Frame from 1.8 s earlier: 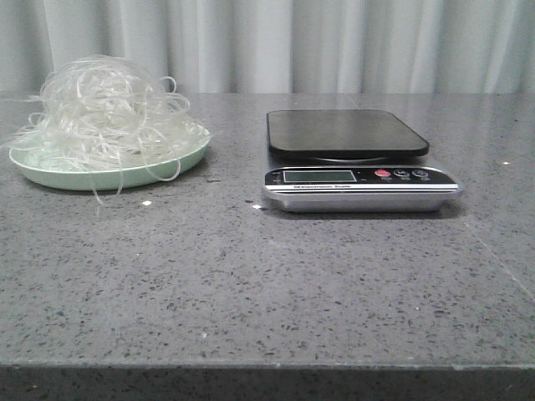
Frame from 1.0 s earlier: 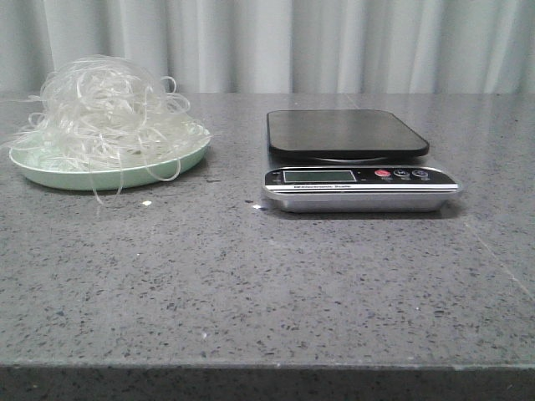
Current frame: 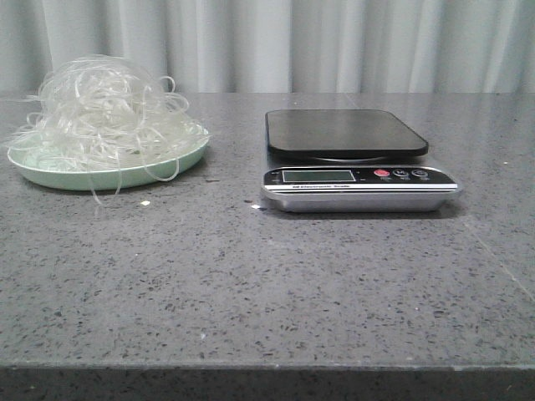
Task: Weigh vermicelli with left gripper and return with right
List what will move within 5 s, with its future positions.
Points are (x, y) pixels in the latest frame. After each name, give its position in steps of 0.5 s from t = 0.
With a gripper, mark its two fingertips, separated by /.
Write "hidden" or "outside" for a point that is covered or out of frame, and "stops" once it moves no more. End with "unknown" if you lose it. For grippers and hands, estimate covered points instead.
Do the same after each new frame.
white vermicelli bundle: (109, 121) (109, 121) (109, 121) (109, 121) (108, 122) (107, 127) (110, 125) (138, 72) (204, 7) (327, 28) (345, 99)
left gripper: outside outside outside outside (66, 75)/(136, 82) (80, 113)/(139, 118) (97, 111)/(131, 113) outside outside outside (328, 67)/(349, 68)

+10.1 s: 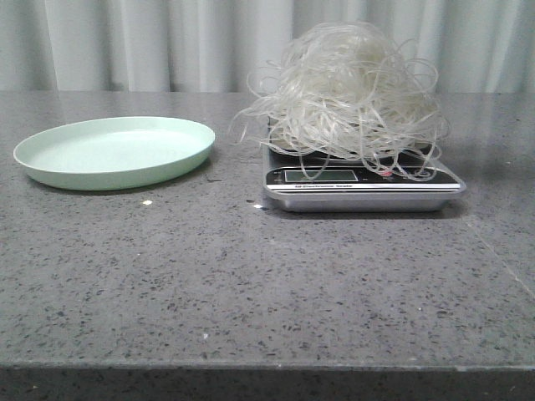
white vermicelli bundle: (350, 98) (351, 108) (347, 85) (343, 62) (297, 16) (166, 29) (117, 110) (117, 119) stops
right gripper: outside (313, 78)/(374, 69) (320, 50)/(369, 44) (327, 22)/(364, 19) outside outside (101, 71)/(134, 72) (104, 78)/(142, 80) (112, 33)/(169, 43) outside outside

